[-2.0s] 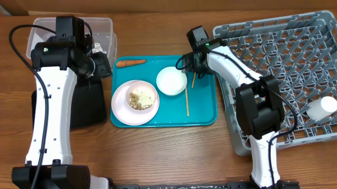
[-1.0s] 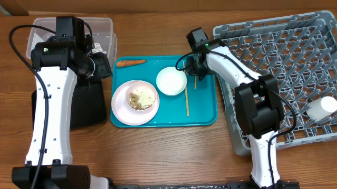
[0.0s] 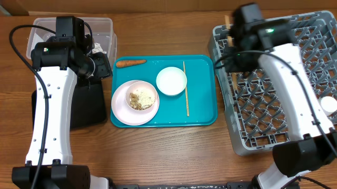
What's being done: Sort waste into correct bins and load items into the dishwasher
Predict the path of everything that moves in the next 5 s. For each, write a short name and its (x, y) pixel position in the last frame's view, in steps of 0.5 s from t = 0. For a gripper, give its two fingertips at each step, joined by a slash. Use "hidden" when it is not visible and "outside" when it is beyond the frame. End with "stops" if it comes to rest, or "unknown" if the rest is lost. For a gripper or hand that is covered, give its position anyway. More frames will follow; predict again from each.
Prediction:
wooden chopstick: (231, 53) (233, 73) (234, 78) hidden hidden hidden hidden hidden hidden hidden hidden
wooden chopstick: (186, 89) (186, 89) (186, 89) (186, 89) (186, 89) (186, 89) (186, 89) (187, 89) (191, 85) (203, 75) (226, 68)
robot's right gripper: (235, 68)/(235, 68) (236, 87)/(236, 87) (239, 89)/(239, 89) (232, 86)/(245, 84) (192, 84)/(205, 81) (188, 104)/(202, 102) (188, 102)/(202, 99) (186, 106)/(197, 103) (193, 105)/(194, 105) (202, 103)/(202, 103) (236, 83)/(236, 83)

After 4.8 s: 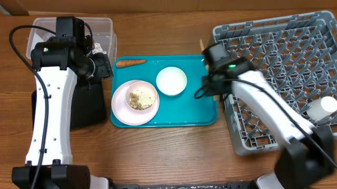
wooden chopstick: (209, 69) (240, 69) (234, 86) hidden hidden hidden hidden hidden hidden hidden hidden
white bowl: (172, 81) (172, 81) (172, 81) (172, 81) (172, 81) (172, 81) (174, 82) (180, 85) (184, 88) stops
robot's left gripper: (92, 79)/(110, 72) (92, 78)/(110, 72) (92, 78)/(111, 72) (116, 66)/(138, 63) (149, 71)/(167, 73) (153, 76)/(169, 77) (165, 81)/(174, 82) (181, 88)/(192, 90) (174, 79)/(188, 81) (89, 75)/(108, 70) (65, 110)/(88, 99)
robot's right gripper: (215, 87)/(215, 87) (244, 91)/(244, 91) (237, 100)/(245, 99) (236, 75)/(254, 74) (245, 75)/(268, 75) (243, 75)/(267, 75) (242, 76)/(267, 76) (242, 76)/(267, 76) (241, 75)/(267, 74) (206, 75)/(226, 72) (192, 84)/(212, 81)

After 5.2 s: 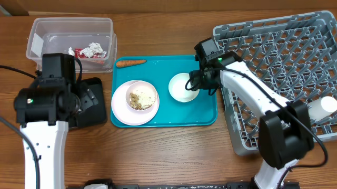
white bowl: (184, 88) (203, 68) (222, 48) hidden hidden hidden (327, 59) hidden hidden hidden hidden
robot's left gripper: (62, 114)/(87, 99) (71, 115)/(95, 101) (76, 108)/(99, 94) (76, 108)/(99, 93) (77, 108)/(100, 94) (80, 108)/(102, 93) (80, 107)/(102, 93) (80, 107)/(102, 92) (101, 86)/(124, 75) (144, 95)/(165, 94) (154, 97)/(169, 96)
robot's right gripper: (194, 86)/(209, 84) (201, 91)/(201, 91) (228, 53)/(229, 53) outside outside outside (323, 67)/outside (297, 57)/(323, 66) (250, 70)/(276, 77) (244, 71)/(269, 79) (244, 72)/(269, 80)

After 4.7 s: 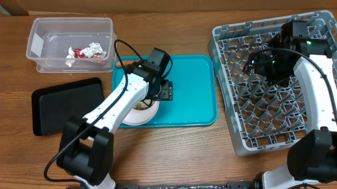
pink bowl: (141, 96) (141, 96) (143, 97) (141, 97) (135, 94) (97, 93) (88, 92) (91, 94) (92, 94) (91, 90) (92, 91)
rice and food scraps: (141, 100) (141, 100) (144, 101) (141, 101) (135, 98) (97, 97) (86, 96) (86, 103) (87, 109) stops
robot's left gripper: (148, 96)/(168, 95) (157, 96)/(167, 96) (158, 101)/(163, 100) (157, 98)/(157, 98) (150, 96)/(150, 96) (111, 86)/(111, 86) (94, 84)/(94, 84) (94, 88)/(94, 88) (89, 86)/(88, 86) (85, 82)/(85, 82) (85, 82)/(84, 82)

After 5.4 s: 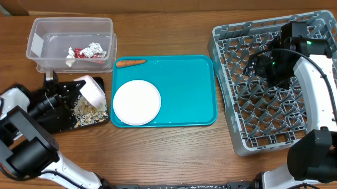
pink bowl: (91, 91) (123, 72) (175, 71) (177, 75) (179, 78) (181, 81) (181, 81) (180, 83) (200, 73) (287, 15) (317, 39)
robot's left gripper: (86, 82)/(86, 82) (131, 69)/(131, 69) (195, 78)/(195, 78) (189, 87)/(193, 88) (149, 75)/(159, 76) (79, 77)/(92, 70) (78, 77)/(93, 69) stops
robot's right gripper: (244, 74)/(269, 82) (245, 75)/(271, 83) (246, 75)/(271, 83) (245, 75)/(271, 83) (243, 69)/(267, 76) (192, 68)/(215, 65) (190, 81)/(205, 81) (195, 82)/(195, 82) (203, 76)/(203, 76) (296, 28)/(296, 28) (321, 46)/(321, 46)

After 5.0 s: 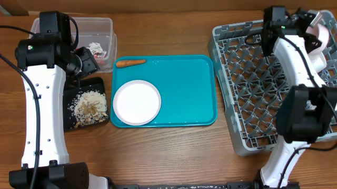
pink bowl: (317, 39) (299, 43) hidden hidden (270, 54) stops
pale pink plate: (137, 102) (137, 102) (137, 102) (137, 102) (137, 102) (137, 102) (142, 103) (152, 102) (165, 90) (179, 76) (193, 63)
robot's right gripper: (321, 46)/(321, 46) (302, 55)/(302, 55) (269, 67)/(279, 69) (237, 51)/(259, 54) (170, 86)/(188, 81) (158, 105)/(169, 102) (166, 101)/(166, 101) (175, 98)/(175, 98) (194, 79)/(194, 79) (213, 65)/(213, 65) (219, 63)/(219, 63)

